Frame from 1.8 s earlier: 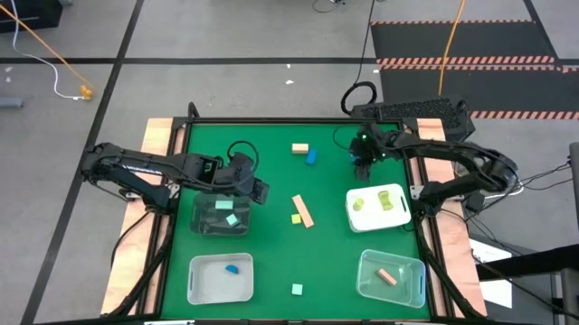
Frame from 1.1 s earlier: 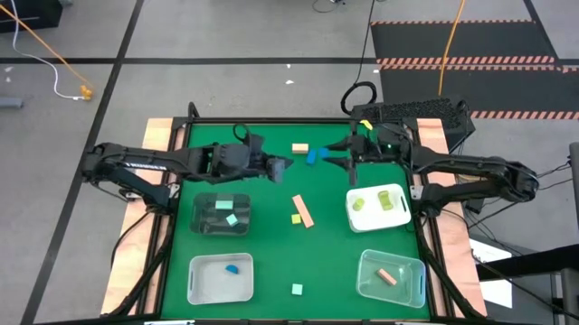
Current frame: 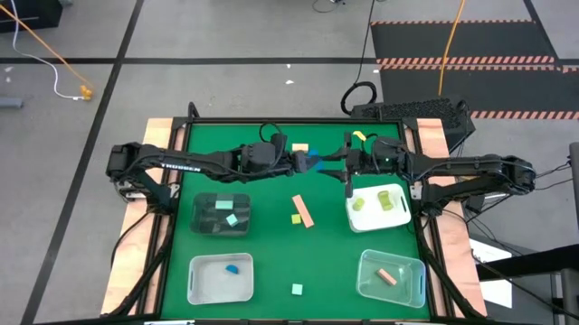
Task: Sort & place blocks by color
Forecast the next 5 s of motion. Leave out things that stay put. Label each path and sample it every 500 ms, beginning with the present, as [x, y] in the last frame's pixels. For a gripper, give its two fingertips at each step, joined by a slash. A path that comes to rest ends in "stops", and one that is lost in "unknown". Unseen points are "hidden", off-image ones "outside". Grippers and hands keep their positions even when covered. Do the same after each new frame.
blue cube: [318, 165] [311, 178] [310, 181] [310, 181] hidden hidden hidden hidden hidden [313, 179] [304, 203]
robot's left gripper: [312, 159]/[321, 157] [318, 174]/[326, 173] [318, 178]/[326, 177] [316, 180]/[324, 179] [315, 180]/[324, 182] [316, 181]/[324, 182] [317, 181]/[321, 182] [316, 181]/[320, 182] [320, 178]/[323, 178] [317, 180]/[319, 181] [303, 222]/[305, 223]
robot's right gripper: [318, 169]/[318, 162] [310, 181]/[309, 173] [310, 179]/[310, 171] [311, 175]/[312, 168] [309, 170]/[310, 163] [309, 175]/[310, 167] [310, 180]/[310, 173] [312, 186]/[312, 171] [328, 176]/[330, 159] [334, 167]/[339, 151] [334, 167]/[339, 151]

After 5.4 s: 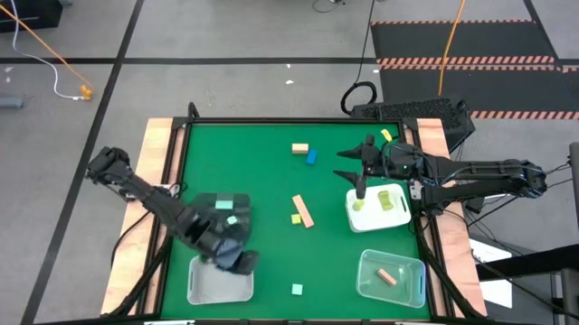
long orange block: [303, 211] [303, 211] [303, 211] [303, 211] [303, 211] [303, 211] [303, 211] [304, 211] [305, 209] [303, 192] [296, 180]
robot's left gripper: [244, 273]/[248, 274] [206, 281]/[212, 281] [211, 280]/[216, 280] [213, 273]/[230, 275] [229, 241]/[242, 246] [245, 208]/[254, 216] [250, 207]/[257, 218] [250, 207]/[257, 219] [250, 207]/[257, 219] [251, 208]/[258, 220] [257, 211]/[265, 224]
robot's right gripper: [334, 170]/[337, 154] [329, 173]/[333, 160] [317, 180]/[322, 168] [307, 195]/[311, 182] [304, 193]/[310, 183] [294, 189]/[304, 179] [294, 198]/[305, 192] [291, 206]/[302, 199] [296, 203]/[301, 199] [291, 186]/[295, 182] [286, 175]/[289, 169]

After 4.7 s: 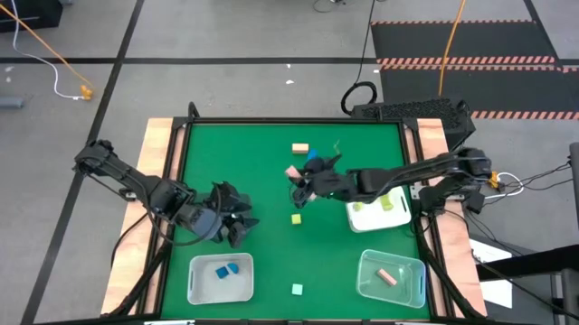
long orange block: [301, 183] [294, 178] [293, 188] [327, 227] [379, 277] [387, 284] [389, 288] stops
robot's left gripper: [252, 209]/[259, 221] [259, 213]/[267, 226] [262, 213]/[270, 225] [263, 211]/[271, 223] [265, 202]/[274, 213] [266, 195]/[275, 205] [266, 195]/[275, 205] [266, 195]/[275, 205] [266, 199]/[275, 209] [265, 205]/[275, 215] [265, 204]/[274, 215]
robot's right gripper: [290, 177]/[295, 173] [284, 175]/[287, 168] [285, 188]/[287, 181] [320, 225]/[321, 219] [364, 276]/[367, 271] [377, 284]/[384, 279] [381, 294]/[387, 289] [336, 221]/[338, 213] [302, 217]/[305, 206] [287, 227]/[288, 214] [290, 223]/[292, 208]

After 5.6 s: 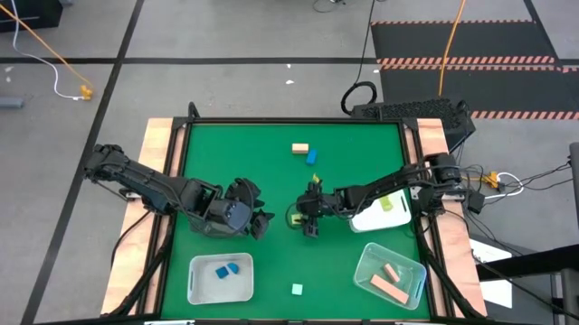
yellow cube: [296, 218] [291, 220] [291, 223] [292, 223] [292, 220] [290, 211] [298, 209] [312, 219] hidden hidden hidden
robot's left gripper: [265, 204]/[274, 215] [265, 204]/[274, 215] [265, 204]/[273, 215] [265, 204]/[274, 215] [265, 204]/[274, 215] [265, 204]/[274, 215] [265, 204]/[274, 215] [266, 203]/[274, 215] [267, 188]/[277, 198] [274, 170]/[284, 179] [284, 152]/[294, 158]
robot's right gripper: [294, 220]/[296, 205] [289, 226]/[291, 213] [286, 230]/[288, 217] [287, 230]/[289, 219] [288, 227]/[289, 221] [285, 214]/[286, 207] [290, 210]/[291, 203] [318, 222]/[320, 216] [374, 208]/[378, 203] [386, 213]/[392, 207] [381, 217]/[388, 208]

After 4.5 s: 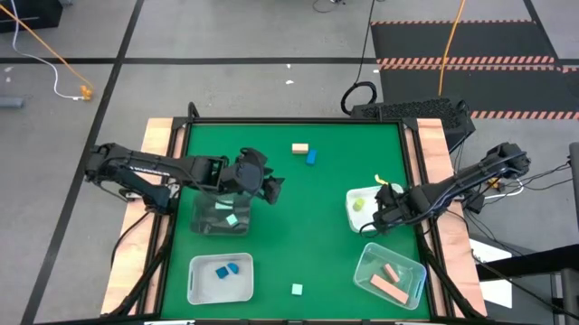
robot's left gripper: [274, 170]/[284, 179] [284, 152]/[294, 158] [284, 149]/[295, 154] [286, 150]/[296, 156] [287, 153]/[297, 159] [283, 136]/[293, 144] [271, 110]/[283, 117] [271, 108]/[282, 116] [270, 110]/[280, 120] stops
robot's right gripper: [386, 213]/[392, 207] [381, 217]/[388, 208] [349, 193]/[355, 185] [340, 160]/[346, 150] [319, 154]/[324, 146] [306, 138]/[312, 131] [292, 139]/[298, 131] [292, 145]/[296, 136] [293, 149]/[297, 141] [291, 148]/[294, 139] [295, 152]/[297, 143]

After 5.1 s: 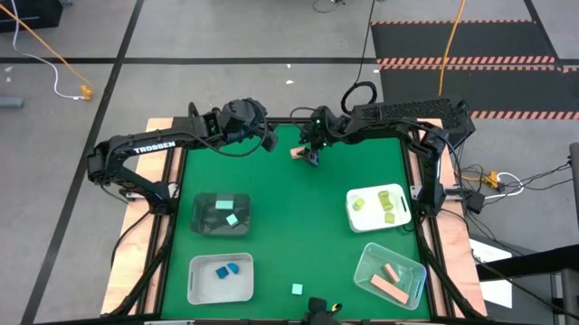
short orange block: [299, 153] [299, 154] [297, 150] [294, 137] [312, 115] [333, 116] [336, 153] [358, 211] [380, 252] [386, 268] [380, 282]
robot's left gripper: [267, 114]/[278, 123] [267, 114]/[277, 124] [265, 116]/[276, 126] [264, 118]/[275, 126] [266, 119]/[278, 123] [276, 119]/[287, 122] [283, 126]/[293, 129] [288, 140]/[298, 145] [288, 146]/[297, 154] [281, 150]/[291, 160] [280, 155]/[289, 165]
robot's right gripper: [296, 153]/[298, 143] [298, 158]/[299, 149] [297, 153]/[299, 148] [294, 141]/[296, 137] [309, 120]/[311, 115] [333, 122]/[333, 118] [337, 148]/[334, 144] [362, 218]/[359, 218] [383, 257]/[383, 255] [390, 273]/[395, 269] [385, 286]/[386, 283]

